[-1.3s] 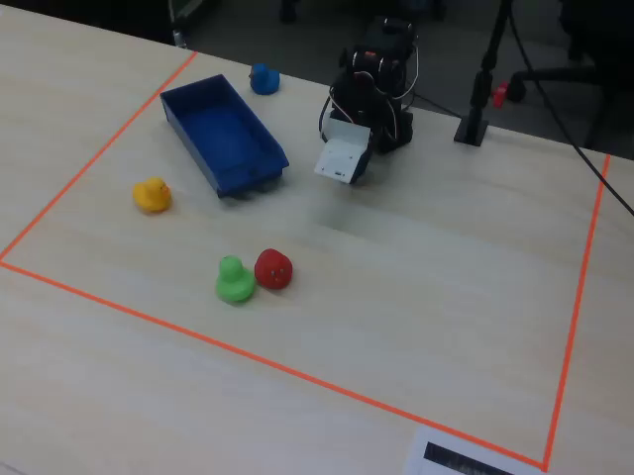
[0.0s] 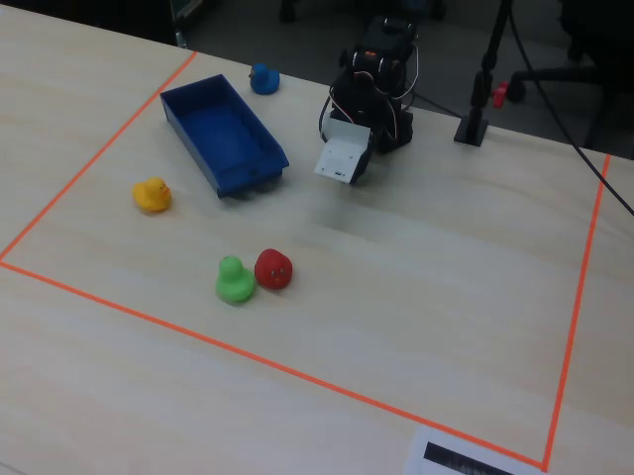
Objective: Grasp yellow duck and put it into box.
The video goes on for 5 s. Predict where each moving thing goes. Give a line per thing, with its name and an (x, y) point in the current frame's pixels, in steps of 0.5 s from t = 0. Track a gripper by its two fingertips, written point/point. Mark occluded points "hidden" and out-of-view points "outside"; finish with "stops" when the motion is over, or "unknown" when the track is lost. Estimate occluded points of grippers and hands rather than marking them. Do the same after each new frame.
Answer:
gripper: (344, 184)/(346, 184) (344, 184)/(347, 185) (344, 183)/(345, 183) (344, 184)/(344, 184) (333, 170)/(338, 172) (256, 123)/(278, 132) (186, 116)/(196, 136) (159, 137)/(162, 167) (153, 167)/(155, 199) (144, 171)/(144, 205) (145, 183)/(145, 211)

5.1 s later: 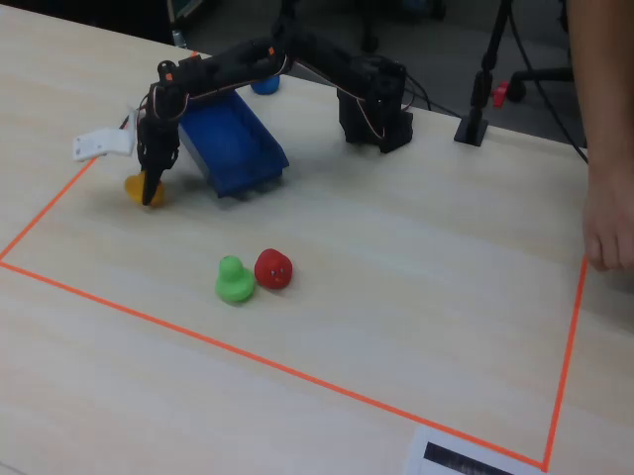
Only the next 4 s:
yellow rubber duck: (145, 189) (122, 163) (168, 76) (217, 107) (210, 118) stops
gripper: (141, 186)/(141, 202) (117, 164)/(116, 167) (172, 83)/(171, 86) (219, 112)/(217, 114) (207, 107)/(194, 128) (143, 51)/(142, 51) (311, 151)/(311, 151) (350, 191)/(350, 191) (352, 187)/(352, 187)

